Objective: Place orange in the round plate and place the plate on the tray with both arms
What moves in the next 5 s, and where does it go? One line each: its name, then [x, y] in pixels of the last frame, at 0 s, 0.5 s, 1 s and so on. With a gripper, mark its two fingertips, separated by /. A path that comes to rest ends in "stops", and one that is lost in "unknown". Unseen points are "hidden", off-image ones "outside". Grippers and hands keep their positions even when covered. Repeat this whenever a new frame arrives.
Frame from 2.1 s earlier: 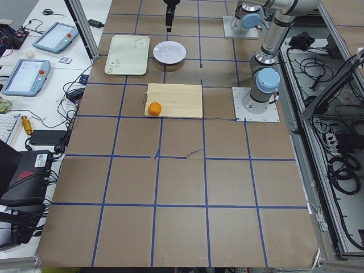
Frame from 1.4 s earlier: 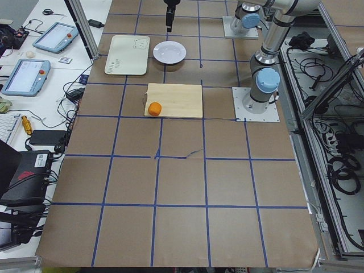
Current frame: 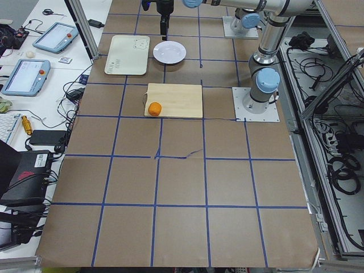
orange: [155, 109] [155, 109] [155, 109] [155, 109] [155, 107] [155, 94] [155, 81] [157, 68] [169, 53] [174, 51] [175, 52]
robot's left gripper: [165, 41]/[167, 29] [162, 46]/[164, 35] [156, 77]/[157, 65] [147, 106]/[151, 94] [150, 115]/[154, 104] [153, 116]/[157, 105] [152, 106]/[155, 98] [156, 74]/[158, 66] [170, 57]/[169, 50] [175, 57]/[175, 50] [173, 56]/[172, 47]

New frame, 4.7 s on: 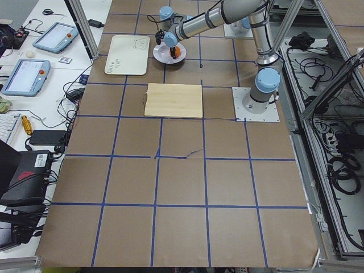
robot's left gripper: [175, 58]/[175, 51] [169, 53]/[168, 43] [163, 45]/[162, 34] [166, 39]/[166, 28] [169, 34]/[171, 23] [171, 36]/[174, 26] [174, 38]/[176, 27] [173, 38]/[173, 27] stops
robot's right gripper: outside outside outside [167, 17]/[168, 14] [168, 31]/[170, 29] [167, 40]/[169, 38] [168, 45]/[170, 44] [169, 47]/[171, 45] [170, 48]/[172, 47] stops

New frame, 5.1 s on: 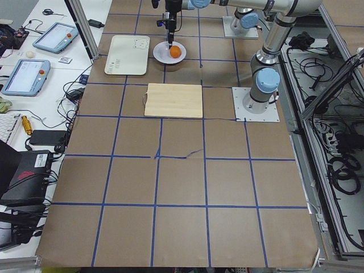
orange: [175, 52] [175, 52] [172, 50] [168, 47] [162, 45] [146, 45] [133, 46] [134, 49] stops
white round plate: [169, 52] [169, 52] [167, 51] [162, 48] [156, 46] [140, 46] [127, 47] [127, 50] stops
robot's left gripper: [171, 38]/[172, 28] [171, 38]/[172, 27] [171, 38]/[172, 27] [171, 38]/[172, 27] [171, 38]/[172, 27] [171, 38]/[172, 27] [171, 38]/[172, 27] [171, 38]/[172, 27] [170, 38]/[171, 27] [166, 40]/[168, 29] [165, 45]/[166, 33]
robot's right gripper: [171, 50]/[172, 49] [171, 50]/[172, 50] [171, 50]/[172, 50] [168, 47]/[168, 47] [159, 40]/[159, 40] [138, 37]/[139, 36] [132, 43]/[133, 43] [132, 44]/[133, 44] [127, 32]/[131, 29] [139, 7]/[141, 0] outside

